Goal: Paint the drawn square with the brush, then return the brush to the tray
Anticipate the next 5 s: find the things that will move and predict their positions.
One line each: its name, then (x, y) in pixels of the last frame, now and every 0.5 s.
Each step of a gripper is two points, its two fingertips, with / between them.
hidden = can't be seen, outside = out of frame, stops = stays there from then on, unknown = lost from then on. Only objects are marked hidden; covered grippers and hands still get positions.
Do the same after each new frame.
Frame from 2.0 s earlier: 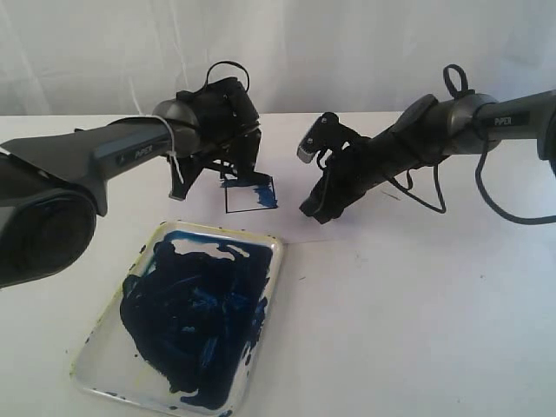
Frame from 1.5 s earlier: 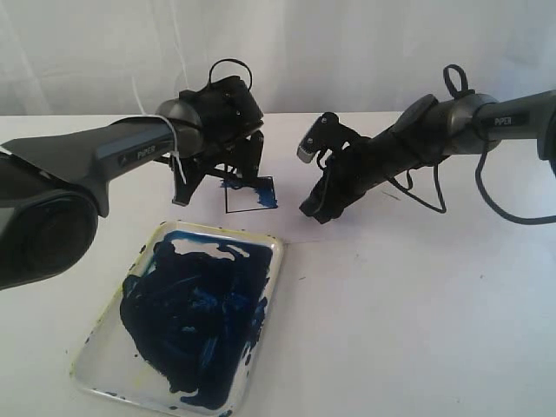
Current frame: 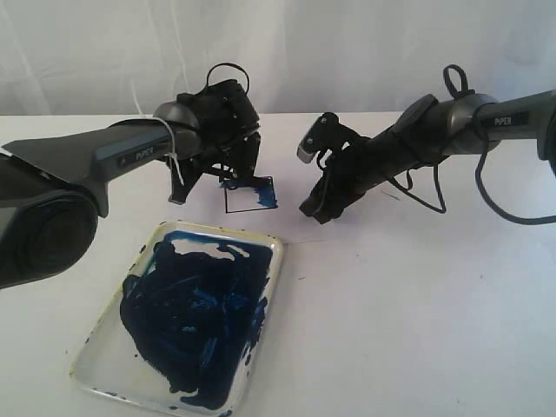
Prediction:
long black paintbrush: (172, 160) (180, 157) (175, 160) (176, 165) (167, 170) (146, 155) (156, 158) (162, 173) (159, 169) stops
robot's left gripper: (178, 158)/(175, 170) (185, 154)/(183, 167) (179, 156)/(178, 169) (180, 162)/(179, 174) (161, 167)/(158, 179) (148, 153)/(144, 165) (161, 156)/(158, 168) (162, 170)/(158, 182) (143, 157)/(139, 169) (168, 161)/(164, 173) (148, 157)/(144, 169)

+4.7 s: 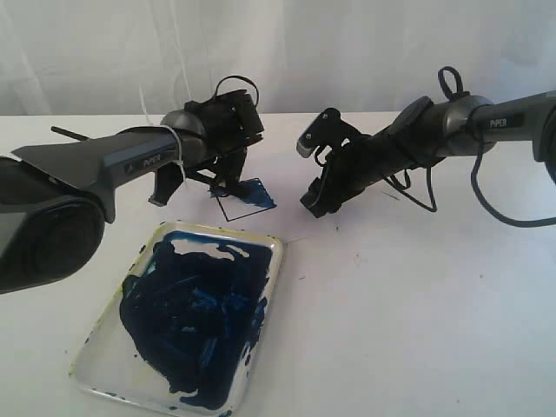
long black paintbrush: (154, 163) (163, 169) (172, 174) (162, 177) (164, 186) (161, 182) (155, 174) (152, 167) (154, 165) (151, 166) (136, 163)
robot's left gripper: (155, 159)/(151, 171) (173, 161)/(168, 173) (177, 170)/(173, 183) (159, 178)/(156, 190) (154, 175)/(151, 188) (155, 192)/(151, 204) (147, 165)/(142, 178) (148, 165)/(141, 177) (157, 166)/(151, 177) (145, 164)/(139, 176) (143, 163)/(138, 175)

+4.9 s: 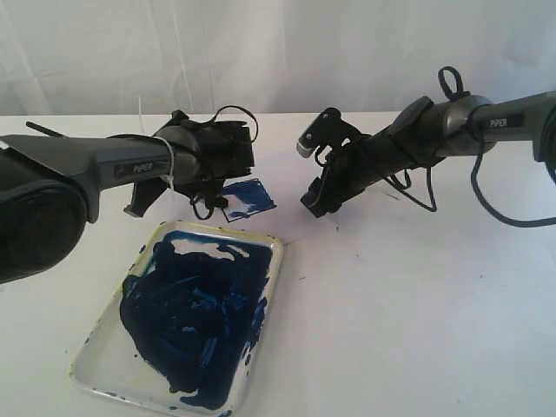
long black paintbrush: (132, 165) (152, 153) (169, 144) (173, 146) (175, 147) (178, 149) (178, 152) (167, 156) (166, 158) (162, 161) (160, 164)
robot's left gripper: (133, 162)/(127, 174) (148, 145)/(140, 157) (169, 139)/(160, 150) (152, 136)/(143, 147) (172, 139)/(163, 150) (176, 140)/(167, 151) (176, 147)/(167, 158) (162, 149)/(153, 158) (168, 153)/(158, 163) (162, 155)/(154, 166) (160, 158)/(152, 168)

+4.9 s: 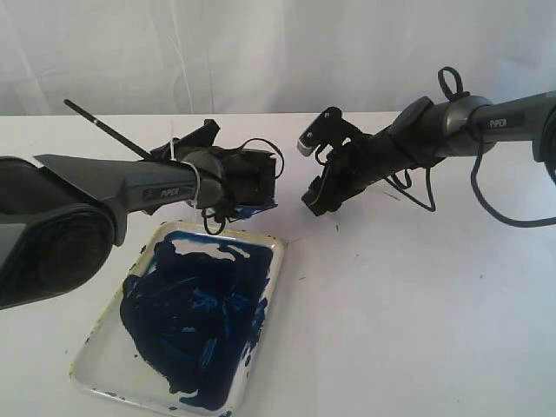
long black paintbrush: (160, 162) (158, 169) (143, 170) (133, 157) (127, 155) (141, 170) (156, 191) (160, 202) (156, 194) (165, 160) (152, 147)
robot's left gripper: (156, 157)/(148, 167) (155, 169)/(148, 180) (140, 166)/(134, 178) (139, 155)/(133, 167) (125, 151)/(122, 164) (132, 163)/(129, 176) (161, 188)/(161, 200) (163, 201)/(163, 212) (159, 195)/(161, 205) (158, 149)/(156, 162) (156, 142)/(151, 154)

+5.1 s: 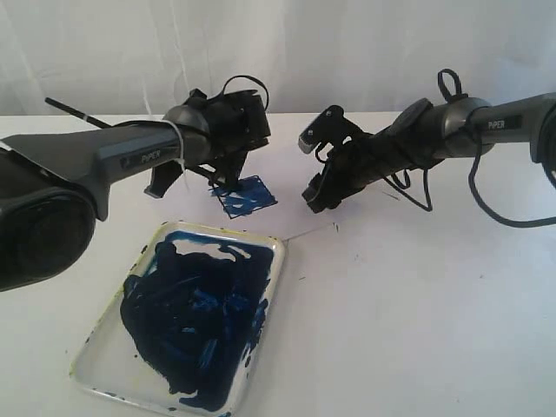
long black paintbrush: (149, 146) (148, 151) (156, 142) (159, 147) (137, 144) (169, 156) (163, 149) (153, 156) (143, 163) (146, 157) (151, 157)
robot's left gripper: (153, 144)/(148, 156) (152, 151)/(146, 163) (157, 139)/(151, 150) (159, 145)/(153, 157) (137, 140)/(131, 152) (172, 156)/(165, 168) (166, 147)/(159, 159) (151, 156)/(144, 168) (147, 160)/(141, 173) (149, 155)/(143, 168) (156, 161)/(150, 173)

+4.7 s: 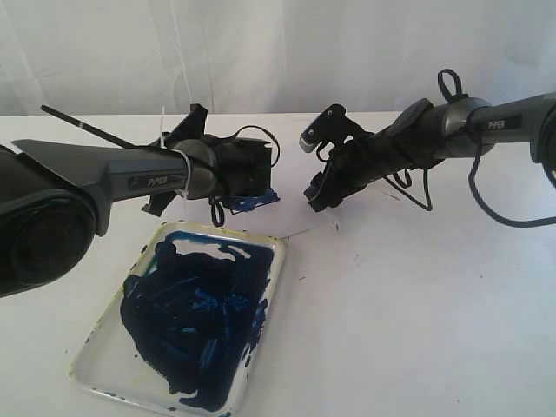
long black paintbrush: (147, 154) (153, 159) (153, 157) (143, 152) (139, 156) (145, 153) (167, 161) (164, 155) (138, 156) (112, 160) (86, 194)
robot's left gripper: (151, 151)/(145, 164) (158, 162)/(152, 174) (148, 155)/(143, 168) (155, 150)/(149, 163) (140, 156)/(135, 168) (151, 158)/(146, 170) (171, 160)/(165, 173) (167, 148)/(161, 160) (153, 135)/(149, 148) (120, 139)/(118, 155) (65, 187)/(59, 203)
robot's right gripper: (308, 200)/(328, 177) (308, 200)/(328, 177) (308, 200)/(328, 177) (308, 200)/(328, 177) (308, 200)/(328, 177) (308, 200)/(328, 177) (308, 200)/(328, 177) (308, 200)/(328, 177) (308, 200)/(328, 177) (307, 198)/(333, 167) (300, 154)/(329, 130)

